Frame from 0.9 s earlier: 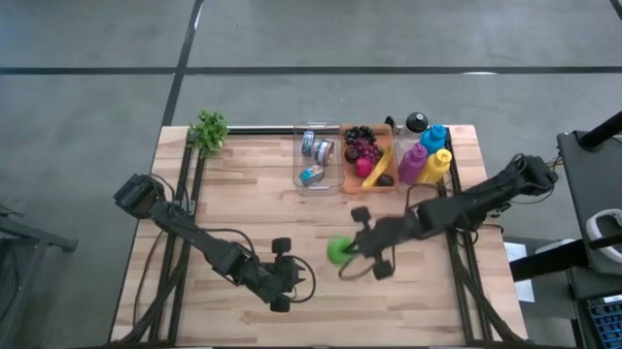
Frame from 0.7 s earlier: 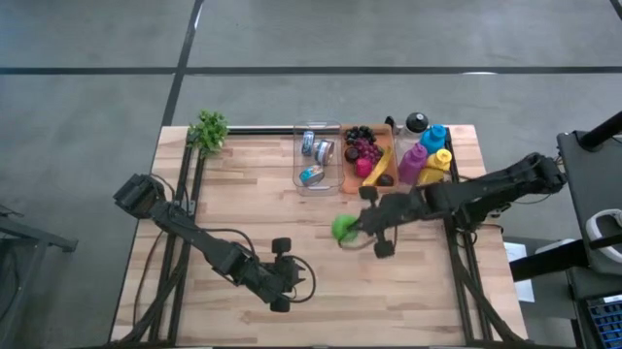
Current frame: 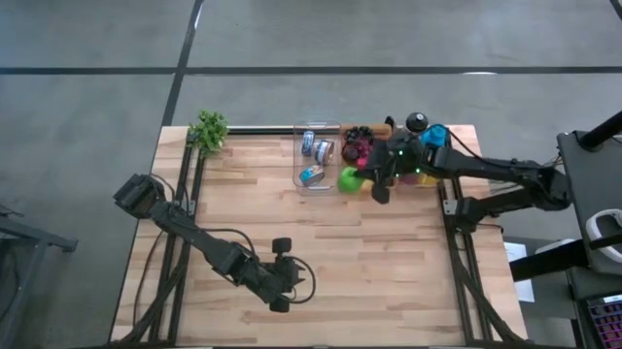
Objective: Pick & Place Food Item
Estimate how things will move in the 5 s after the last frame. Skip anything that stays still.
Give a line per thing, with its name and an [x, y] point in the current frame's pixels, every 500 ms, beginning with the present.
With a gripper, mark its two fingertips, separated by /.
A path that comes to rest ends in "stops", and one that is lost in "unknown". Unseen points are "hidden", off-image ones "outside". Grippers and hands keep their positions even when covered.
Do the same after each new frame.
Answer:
green apple: [351, 180] [351, 170] [355, 163] [355, 168] [355, 173] stops
robot's left gripper: [304, 270]/[304, 278] [305, 270]/[304, 278] [305, 270]/[304, 278] [304, 270]/[304, 278] [305, 270]/[304, 278] [305, 270]/[305, 278] [305, 270]/[305, 279] [302, 257]/[302, 262] [285, 235]/[285, 235] [260, 220]/[260, 220] [249, 214]/[249, 214]
robot's right gripper: [354, 176]/[354, 176] [355, 169]/[355, 169] [358, 160]/[358, 160] [361, 168]/[361, 168] [360, 174]/[360, 174] [358, 176]/[358, 176] [359, 179]/[360, 172] [368, 195]/[368, 192] [380, 216]/[380, 216] [388, 212]/[388, 211] [396, 212]/[396, 212]

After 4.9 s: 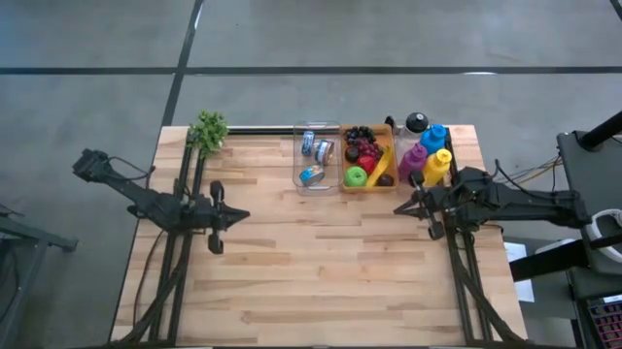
robot's left gripper: [250, 215]/[250, 215] [244, 210]/[244, 210] [235, 205]/[235, 205] [238, 208]/[238, 208] [241, 211]/[241, 211] stops
robot's right gripper: [394, 213]/[393, 212] [408, 212]/[408, 211] [407, 213]/[407, 213] [399, 217]/[399, 217] [394, 214]/[394, 213] stops

